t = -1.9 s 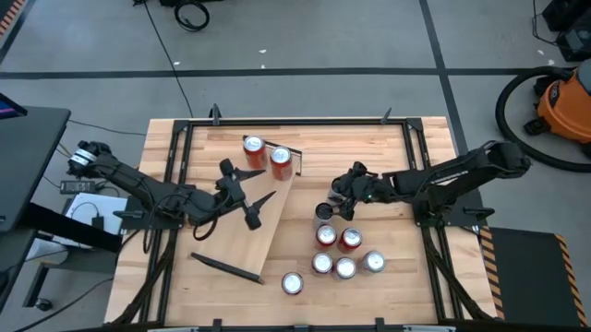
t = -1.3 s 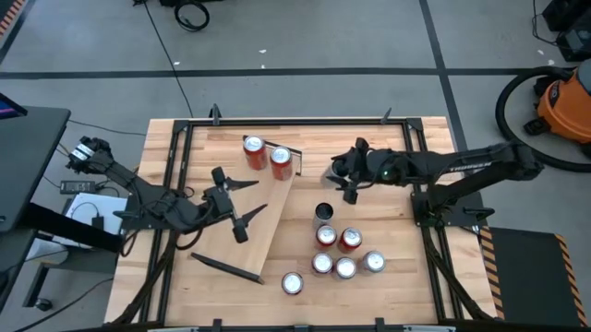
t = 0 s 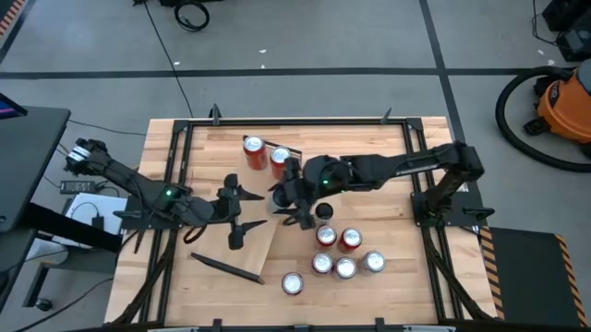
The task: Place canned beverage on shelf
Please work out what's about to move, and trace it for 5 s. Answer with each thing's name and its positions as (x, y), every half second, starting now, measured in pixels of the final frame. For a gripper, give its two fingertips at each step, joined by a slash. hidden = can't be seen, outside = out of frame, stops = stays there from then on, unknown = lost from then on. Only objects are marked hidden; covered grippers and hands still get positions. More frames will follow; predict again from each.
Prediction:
silver can with black lid: (281, 202) (275, 193) (272, 192) (272, 191) (272, 191) (272, 191) (272, 190) (272, 189) (272, 185) stops
robot's left gripper: (264, 199)/(266, 221) (255, 190)/(259, 212) (253, 187)/(259, 208) (251, 182)/(259, 203) (246, 174)/(256, 193) (246, 160)/(259, 176) (250, 165)/(261, 182) (250, 169)/(261, 187) (243, 169)/(254, 187) (247, 162)/(259, 177) (250, 169)/(260, 186)
robot's right gripper: (273, 211)/(268, 190) (267, 203)/(263, 183) (265, 202)/(260, 179) (266, 194)/(262, 169) (297, 209)/(294, 185) (290, 217)/(287, 195) (285, 208)/(282, 186) (279, 195)/(279, 173) (281, 194)/(280, 172) (288, 218)/(284, 196) (283, 210)/(280, 189)

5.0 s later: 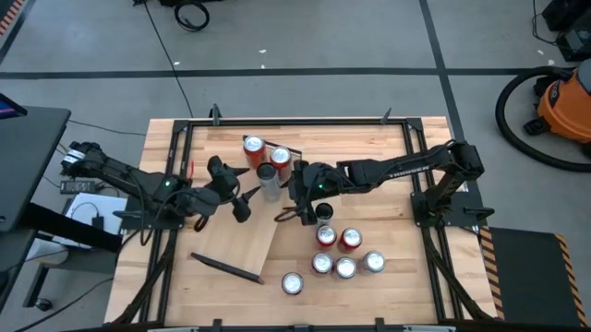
silver can with black lid: (269, 182) (267, 181) (266, 180) (265, 179) (265, 178) (262, 178) (258, 178) (255, 177) (252, 176) stops
robot's left gripper: (250, 170)/(260, 187) (245, 172)/(255, 190) (238, 175)/(249, 192) (238, 174)/(249, 190) (237, 170)/(249, 187) stops
robot's right gripper: (283, 209)/(280, 188) (284, 212)/(281, 191) (274, 218)/(270, 196) (275, 215)/(274, 193) (280, 202)/(280, 182) (275, 197)/(274, 181) (270, 198)/(268, 182) (264, 196)/(263, 181) (264, 195)/(263, 179) (265, 204)/(263, 188) (274, 212)/(271, 196)

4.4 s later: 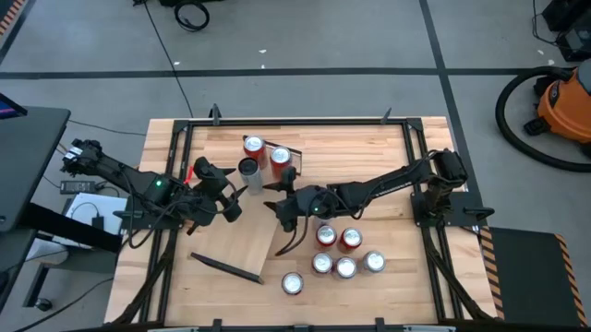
robot's left gripper: (236, 169)/(247, 186) (236, 169)/(248, 186) (236, 170)/(248, 186) (236, 170)/(248, 186) (237, 171)/(248, 187) (234, 187)/(243, 205) (219, 170)/(232, 184) (219, 164)/(233, 177) stops
robot's right gripper: (264, 202)/(263, 186) (269, 211)/(267, 194) (286, 218)/(282, 201) (306, 225)/(302, 207) (320, 216)/(319, 193) (322, 215)/(322, 193) (292, 221)/(289, 197) (272, 210)/(270, 188) (262, 203)/(259, 183) (260, 201)/(258, 181) (269, 208)/(267, 189)

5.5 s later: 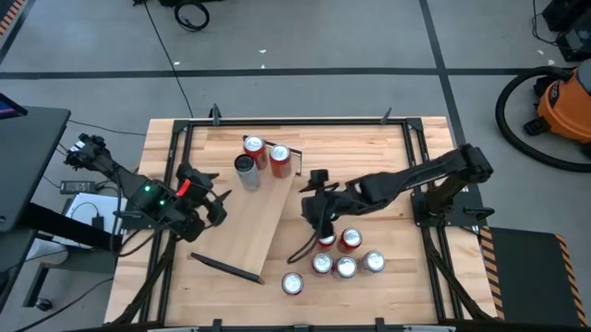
robot's left gripper: (220, 174)/(232, 190) (222, 185)/(233, 202) (222, 185)/(233, 202) (222, 184)/(233, 201) (222, 182)/(233, 199) (222, 177)/(234, 193) stops
robot's right gripper: (303, 215)/(300, 193) (316, 218)/(319, 197) (320, 220)/(322, 200) (322, 221)/(315, 204) (319, 219)/(313, 201) stops

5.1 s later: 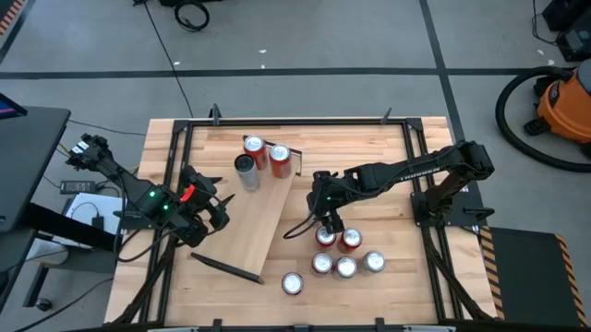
robot's left gripper: (223, 178)/(234, 194) (223, 178)/(234, 194) (223, 178)/(234, 194) (223, 178)/(234, 194) (223, 178)/(234, 194) (223, 177)/(235, 193) (223, 177)/(235, 193) (224, 183)/(235, 199) (224, 183)/(235, 200) (229, 182)/(240, 199) (238, 182)/(247, 201)

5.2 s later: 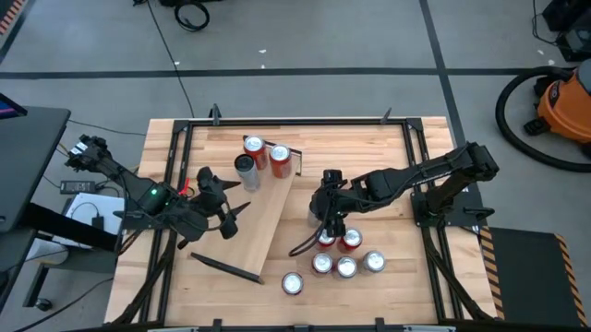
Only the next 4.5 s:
robot's right gripper: (317, 218)/(316, 194) (314, 222)/(314, 199) (314, 221)/(314, 198) (315, 221)/(312, 198) (322, 212)/(322, 190) (326, 208)/(327, 186) (319, 207)/(324, 184) (312, 205)/(319, 183) (305, 203)/(313, 182) (305, 204)/(311, 187)

